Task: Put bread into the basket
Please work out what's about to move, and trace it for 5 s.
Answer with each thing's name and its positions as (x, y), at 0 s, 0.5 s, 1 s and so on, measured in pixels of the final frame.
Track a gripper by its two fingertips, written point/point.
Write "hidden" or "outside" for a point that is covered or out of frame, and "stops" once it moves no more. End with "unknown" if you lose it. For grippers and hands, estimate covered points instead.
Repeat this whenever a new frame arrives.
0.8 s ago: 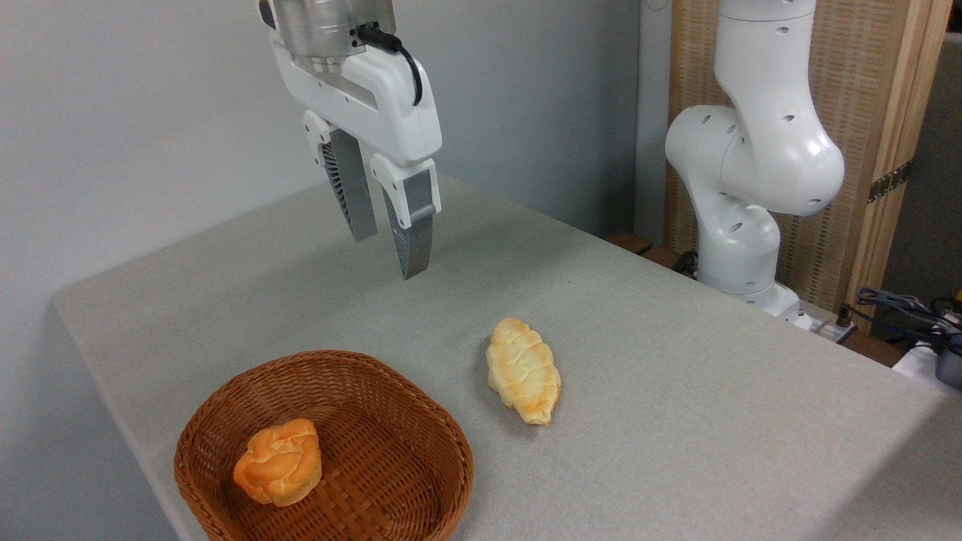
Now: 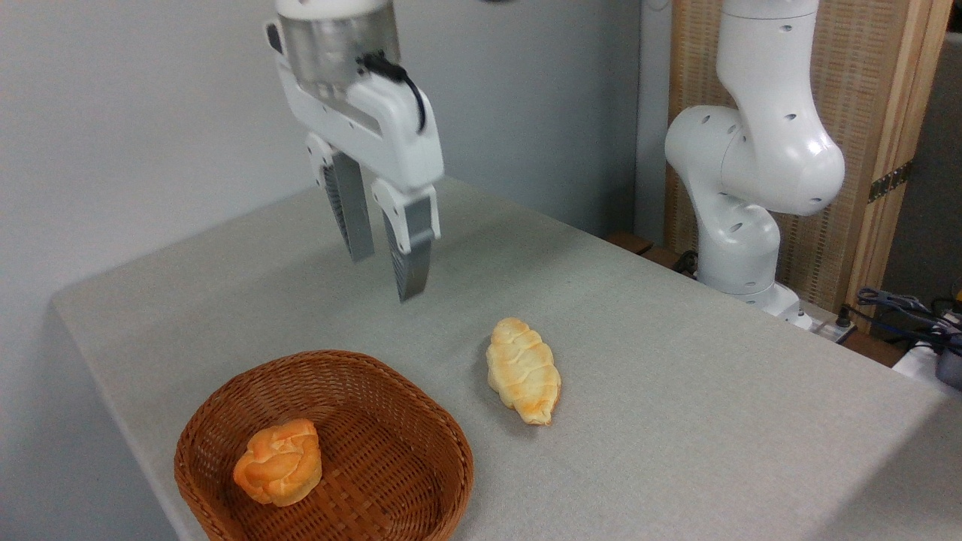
long braided bread: (523, 370) (524, 369) (525, 368) (528, 365) (531, 363) (481, 346) (403, 334) (361, 383) (319, 431) (330, 448) (342, 465)
robot gripper: (362, 258)/(412, 298) (428, 321)/(491, 337) (483, 370)/(554, 368) (492, 364)/(551, 368) (501, 357)/(547, 368) (457, 332)/(495, 348) (381, 305)/(420, 324) (327, 320)/(376, 343) (272, 335)/(332, 362) (301, 304)/(359, 334) (330, 273)/(386, 305)

